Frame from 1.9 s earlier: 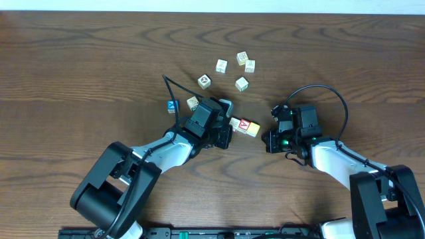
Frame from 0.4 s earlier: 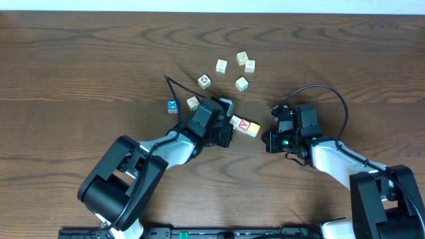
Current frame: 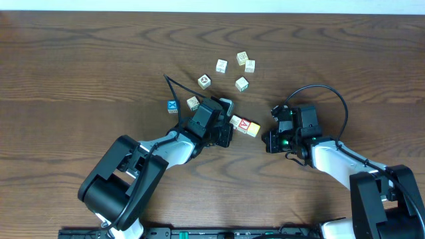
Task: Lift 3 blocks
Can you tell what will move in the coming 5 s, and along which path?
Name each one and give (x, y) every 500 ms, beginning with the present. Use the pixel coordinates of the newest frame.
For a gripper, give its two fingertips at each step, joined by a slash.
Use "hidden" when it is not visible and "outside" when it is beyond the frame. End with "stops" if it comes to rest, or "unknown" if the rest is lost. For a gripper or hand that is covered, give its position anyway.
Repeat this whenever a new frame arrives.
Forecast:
robot's left gripper: (231, 129)/(232, 129) (232, 135)/(233, 135) (227, 136)/(228, 136) (212, 124)/(213, 124) (215, 117)/(216, 117) (217, 117)/(218, 117) (223, 116)/(224, 116) (228, 119)/(228, 119) stops
robot's right gripper: (263, 138)/(263, 138) (263, 138)/(263, 138) (263, 138)/(263, 138) (263, 138)/(263, 138) (264, 137)/(264, 137) (264, 136)/(264, 136) (264, 136)/(264, 136) (263, 136)/(263, 136) (262, 135)/(262, 135) (262, 133)/(262, 133) (261, 129)/(261, 129)

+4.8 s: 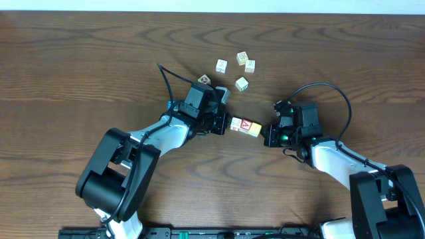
robot's left gripper: (230, 120)/(231, 120) (230, 120)/(230, 120) (229, 121)/(230, 121) (229, 122)/(230, 122) (230, 123)/(231, 123) (230, 124)/(231, 124) (230, 124)/(231, 124) (231, 124)/(232, 125) (226, 121)/(227, 121) (187, 99)/(188, 99) (194, 109)/(195, 109)
robot's right gripper: (261, 131)/(261, 131) (261, 128)/(261, 128) (262, 133)/(263, 133) (263, 132)/(263, 132) (261, 130)/(262, 130) (260, 128)/(262, 128) (261, 128)/(261, 128) (272, 134)/(272, 134) (277, 128)/(277, 128) (290, 118)/(290, 118) (287, 117)/(287, 117)

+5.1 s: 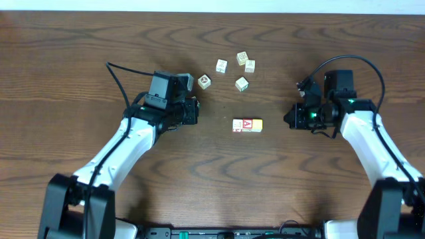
robot's left gripper: (197, 109)/(198, 109) (208, 118)/(209, 118) (217, 121)/(218, 121) (217, 121)/(218, 121) (217, 121)/(218, 121) (217, 121)/(218, 121) (217, 121)/(218, 121) (217, 122)/(218, 122) (219, 123)/(220, 123) (219, 124)/(220, 124) (219, 129)/(220, 129)
robot's right gripper: (285, 119)/(285, 119) (276, 124)/(276, 124) (267, 126)/(267, 126) (265, 126)/(265, 126) (259, 127)/(259, 127) (258, 126)/(258, 126) (258, 126)/(258, 126) (258, 124)/(258, 124) (257, 125)/(257, 125) stops

